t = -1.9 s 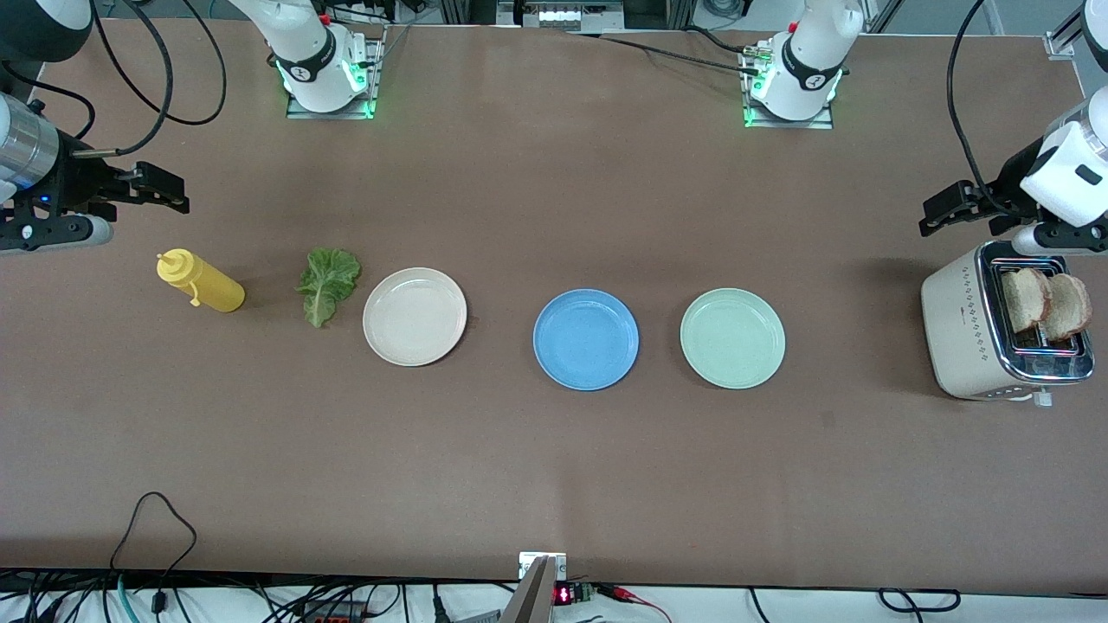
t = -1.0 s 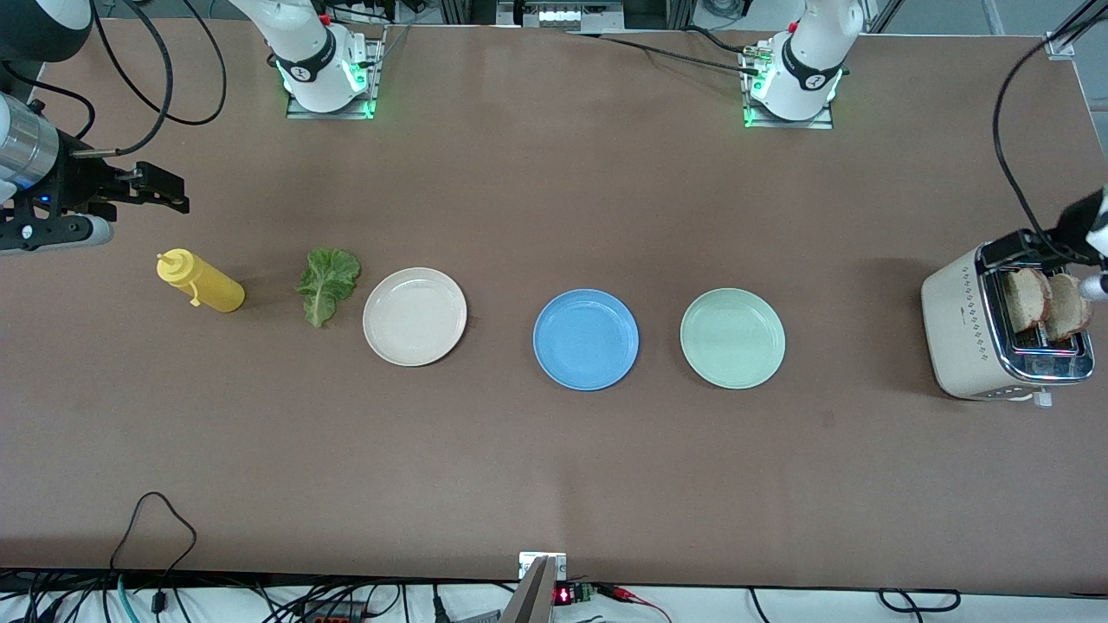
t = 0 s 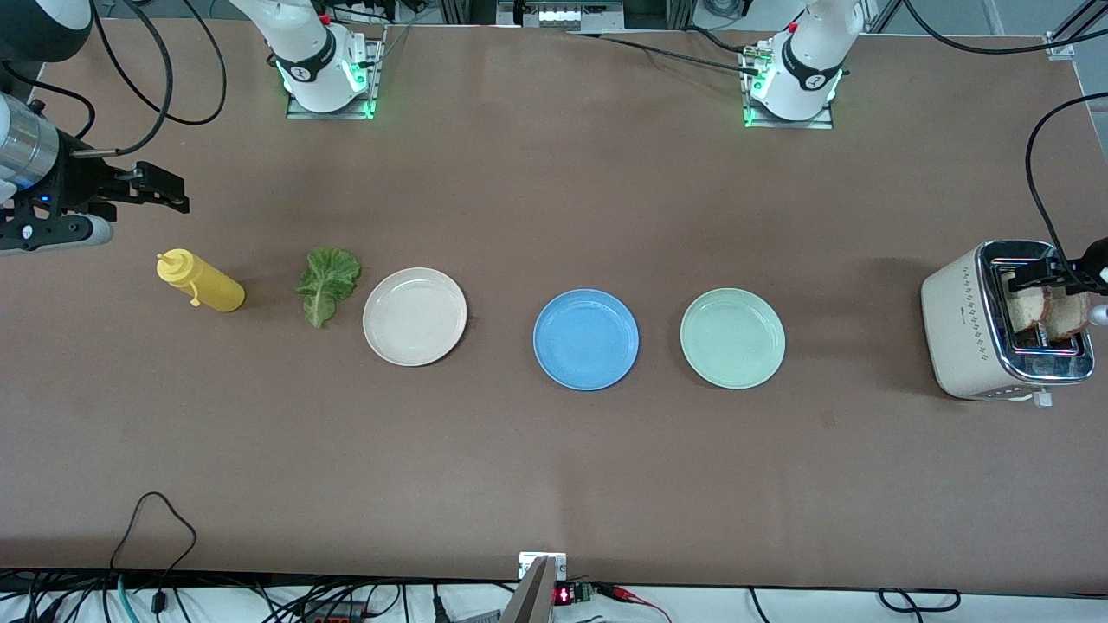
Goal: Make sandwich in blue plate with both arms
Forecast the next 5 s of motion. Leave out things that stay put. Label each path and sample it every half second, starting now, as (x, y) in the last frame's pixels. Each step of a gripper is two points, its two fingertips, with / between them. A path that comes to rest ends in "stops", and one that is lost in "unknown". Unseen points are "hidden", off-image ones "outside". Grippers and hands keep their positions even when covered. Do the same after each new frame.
slice of bread: (1023, 301) (1023, 301) (1022, 298) (1024, 275) (954, 272) (757, 306) (680, 314) (603, 322) (576, 327) stops
robot's left gripper: (1012, 286)/(1066, 289) (1008, 289)/(1044, 291) (1022, 292)/(1030, 292) (1070, 279)/(1076, 279) (976, 247)/(981, 248) (762, 300)/(766, 301) (642, 320)/(646, 321) (594, 318)/(598, 318) (579, 314)/(583, 314) (582, 317)/(587, 317) (584, 324)/(609, 325)
robot's right gripper: (117, 215)/(184, 207) (118, 215)/(185, 208) (124, 219)/(189, 212) (136, 223)/(200, 215) (214, 260)/(271, 249) (273, 281)/(321, 273) (282, 294)/(326, 288) (288, 299)/(331, 295) (308, 300)/(321, 298) (310, 303)/(312, 303) (301, 305)/(302, 305)

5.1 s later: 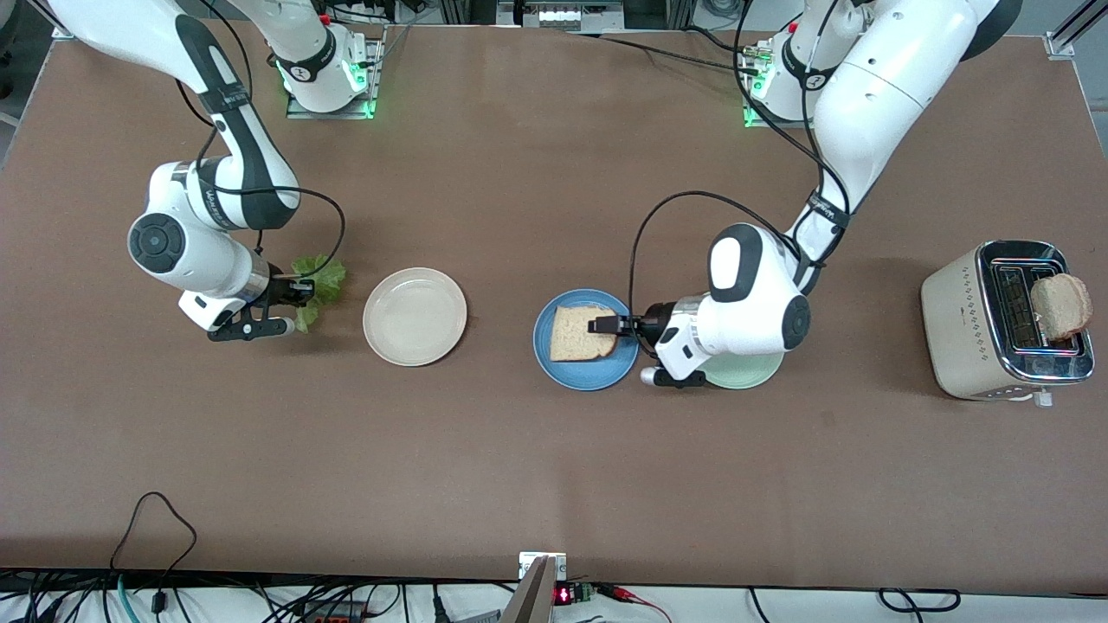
green lettuce leaf: (315, 287) (337, 268) (453, 255) (543, 295) (587, 322) (591, 335) stops
robot's left gripper: (590, 327)/(620, 330) (637, 350)/(670, 352) (738, 346)/(784, 353) (864, 327)/(923, 327) (940, 283)/(1008, 282) (924, 257)/(990, 255) stops
robot's right gripper: (297, 302)/(299, 302) (315, 285)/(317, 285) (426, 270)/(428, 271) (514, 302)/(515, 303) (560, 325)/(561, 327) (569, 329)/(571, 336) (549, 309)/(566, 345) (433, 300)/(468, 330) (313, 255)/(359, 263) (208, 229)/(262, 221) (147, 231)/(200, 205)

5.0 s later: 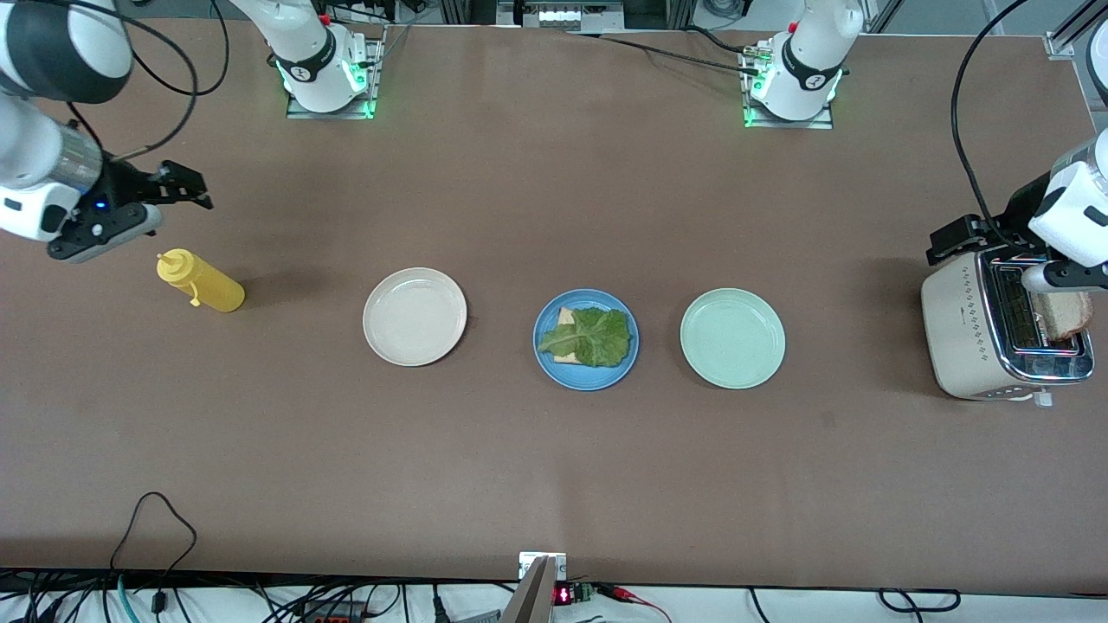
yellow mustard bottle: (203, 282) (203, 282) (203, 282) (203, 282) (203, 282) (203, 282) (204, 281) (207, 279) (195, 288) (238, 281) (296, 267)
robot's left gripper: (931, 259)/(996, 256) (935, 259)/(1000, 256) (931, 259)/(996, 256) (929, 259)/(994, 256) (927, 258)/(992, 255) (925, 258)/(991, 255) (922, 257)/(987, 256) (912, 257)/(978, 256) (913, 257)/(978, 256) (928, 258)/(993, 256) (995, 274)/(1056, 263)
robot's right gripper: (153, 230)/(206, 205) (97, 246)/(136, 201) (99, 252)/(121, 202) (134, 256)/(148, 208) (147, 276)/(160, 230) (174, 287)/(186, 244) (201, 298)/(211, 256) (212, 297)/(219, 269) (208, 310)/(213, 282) (187, 304)/(193, 270) (265, 291)/(275, 256)

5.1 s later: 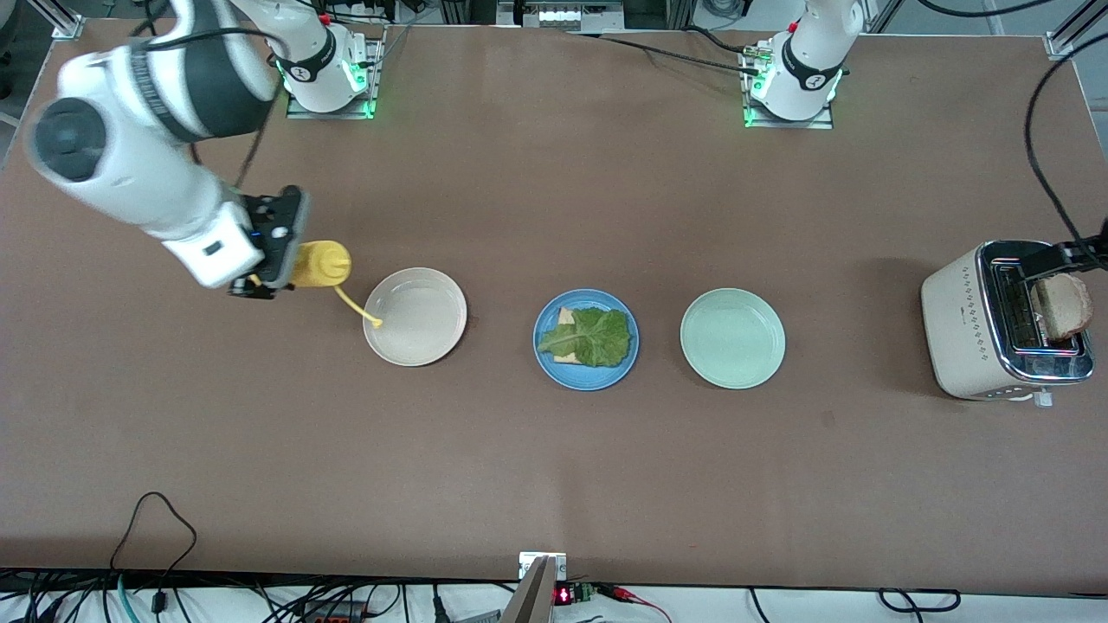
slice of bread: (1060, 306) (1060, 306) (1060, 306) (1060, 306) (1060, 306) (1060, 306) (1062, 308) (1066, 304) (1031, 284) (844, 297) (668, 325)
yellow mustard bottle: (308, 265) (398, 254) (453, 258) (474, 273) (487, 293) (458, 313) (339, 308) (233, 298) (190, 273) stops
robot's left gripper: (1013, 276)/(1075, 266) (1069, 287)/outside (1061, 292)/outside (1049, 295)/(1099, 297) (1050, 296)/(1087, 298) (1050, 297)/(1084, 299) (1056, 301)/(1070, 302) (1088, 300)/(1093, 301) (1076, 260)/(1082, 262) (859, 290)/(862, 291) (683, 311)/(687, 312)
robot's right gripper: (285, 287)/(296, 253) (387, 267)/(398, 237) (437, 273)/(445, 247) (460, 288)/(468, 262) (476, 307)/(485, 282) (443, 329)/(454, 301) (304, 343)/(311, 309) (225, 323)/(225, 290) (192, 292)/(193, 263) (205, 292)/(207, 265) (205, 296)/(208, 268)

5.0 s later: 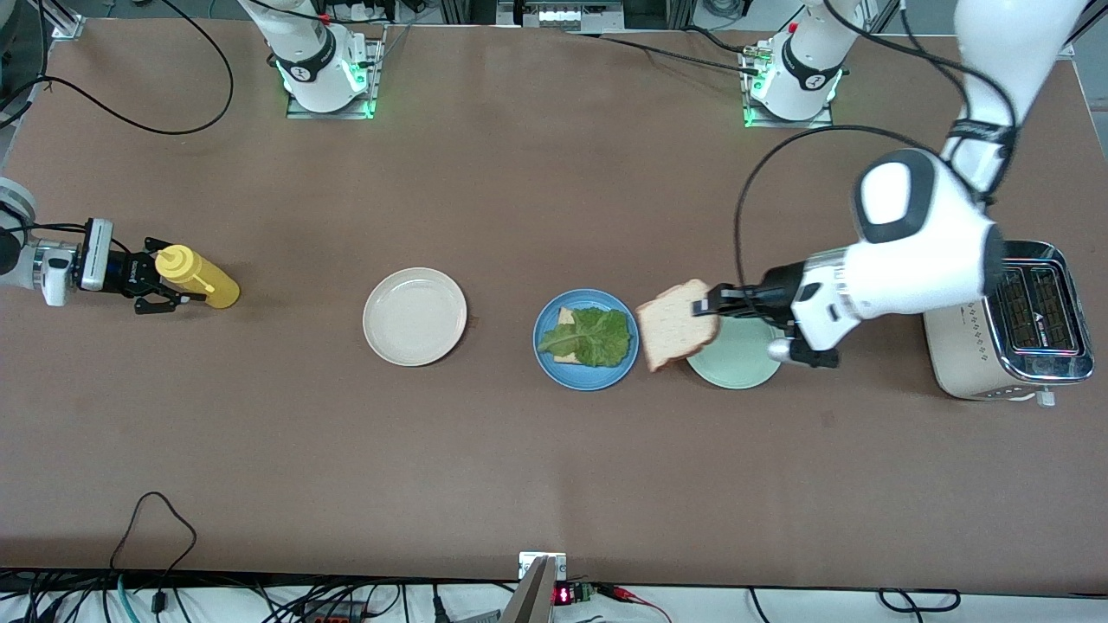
slice of bread: (677, 324) (614, 324) (587, 315) (582, 315) (578, 314) (584, 321) stops
robot's left gripper: (693, 310)/(697, 311) (612, 312)/(616, 312) (600, 305)/(603, 305) (595, 303)/(598, 304) (591, 305)/(594, 307) (601, 316)/(614, 322) (616, 335)/(640, 349) (668, 332)/(700, 356) (766, 327)/(816, 349) (910, 309)/(976, 314) (958, 246)/(1029, 246)
robot's right gripper: (205, 295)/(208, 268) (176, 310)/(182, 267) (127, 310)/(134, 264) (40, 301)/(55, 246) (53, 287)/(80, 222) (157, 269)/(203, 216) (182, 250)/(242, 229) (165, 247)/(229, 238) (110, 257)/(177, 255) stops

